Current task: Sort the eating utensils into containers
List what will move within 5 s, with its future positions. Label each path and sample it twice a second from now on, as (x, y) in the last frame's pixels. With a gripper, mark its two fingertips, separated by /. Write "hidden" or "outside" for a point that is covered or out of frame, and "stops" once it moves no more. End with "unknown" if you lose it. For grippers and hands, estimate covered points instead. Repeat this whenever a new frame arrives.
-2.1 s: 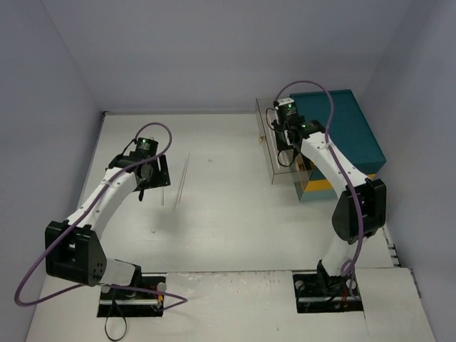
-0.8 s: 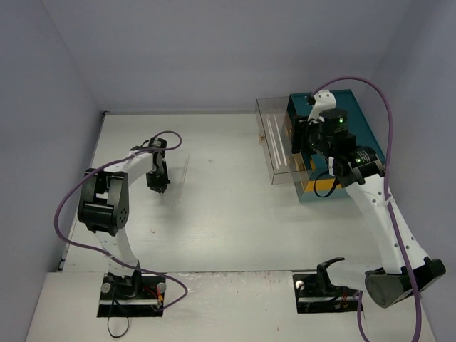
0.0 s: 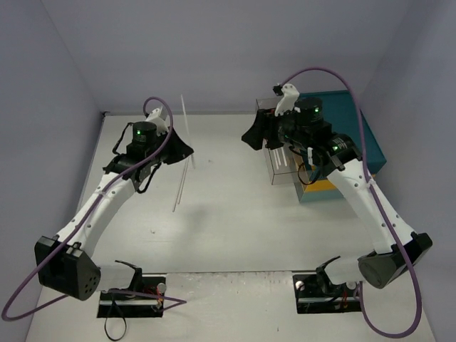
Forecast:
white chopstick: (188, 132) (225, 131) (232, 132) (260, 127) (280, 132) (284, 135) (287, 139) (287, 139) (287, 139) (287, 139) hidden
white chopstick: (180, 185) (180, 185) (180, 185) (180, 185) (180, 185) (180, 184) (179, 182) (178, 183) (177, 183) (180, 141) (204, 117)
robot's left gripper: (191, 151)/(192, 150) (230, 151)/(231, 150) (234, 153)/(236, 152) (200, 163)/(217, 161) (149, 186)/(169, 184) (155, 196)/(171, 196) (168, 199)/(179, 200) (171, 208)/(180, 209) (170, 206)/(172, 207) (171, 175)/(173, 175) (217, 153)/(219, 152)
robot's right gripper: (243, 137)/(258, 133) (222, 135)/(235, 133) (228, 133)/(230, 133) (260, 127)/(262, 127) (283, 127)/(285, 126) (277, 130)/(290, 127) (296, 117)/(316, 115) (297, 125)/(318, 122) (297, 127)/(318, 124) (263, 132)/(283, 127) (223, 136)/(238, 131)

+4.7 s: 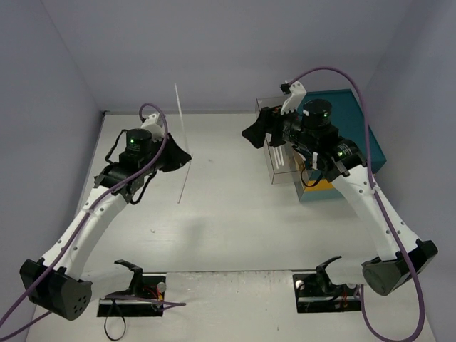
white chopstick: (182, 122) (218, 113) (236, 114) (262, 113) (281, 125) (287, 136) (289, 138) (289, 138) hidden hidden hidden
white chopstick: (185, 179) (185, 179) (185, 179) (185, 179) (185, 179) (185, 177) (185, 172) (185, 170) (206, 150) (236, 127) (249, 122)
robot's left gripper: (188, 158)/(190, 158) (227, 152)/(229, 152) (237, 155)/(239, 155) (193, 172)/(214, 171) (159, 187)/(181, 187) (164, 191)/(181, 192) (176, 190)/(185, 191) (179, 191)/(181, 191) (208, 149)/(209, 148) (238, 150)/(240, 149) (241, 148)/(245, 148)
robot's right gripper: (243, 133)/(261, 127) (222, 135)/(236, 131) (227, 130)/(229, 130) (271, 125)/(273, 125) (280, 139)/(282, 139) (279, 132)/(293, 131) (293, 129)/(310, 127) (282, 134)/(301, 132) (244, 134)/(261, 132) (229, 130)/(241, 129) (235, 129)/(236, 129)

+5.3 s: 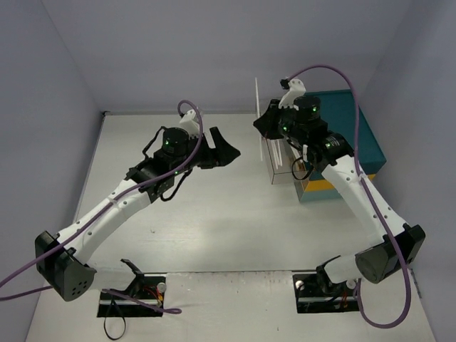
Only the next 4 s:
white chopstick: (259, 119) (271, 127) (283, 135) (283, 138) (287, 138) hidden hidden hidden hidden
clear plastic drawer: (281, 140) (281, 140) (281, 140) (281, 140) (286, 140) (308, 137) (313, 137) stops
robot's left gripper: (222, 154)/(239, 152) (138, 180)/(163, 175) (133, 193)/(158, 192) (131, 189)/(156, 187) (131, 189)/(155, 187) (130, 189)/(156, 187) (126, 190)/(154, 187) (79, 159)/(116, 151) (68, 170)/(107, 161)
robot's right gripper: (255, 123)/(257, 123) (278, 129)/(280, 129) (271, 128)/(287, 125) (221, 141)/(246, 132) (238, 139)/(265, 134) (275, 132)/(302, 131) (283, 125)/(313, 124) (359, 134)/(401, 142) (364, 153)/(407, 161)

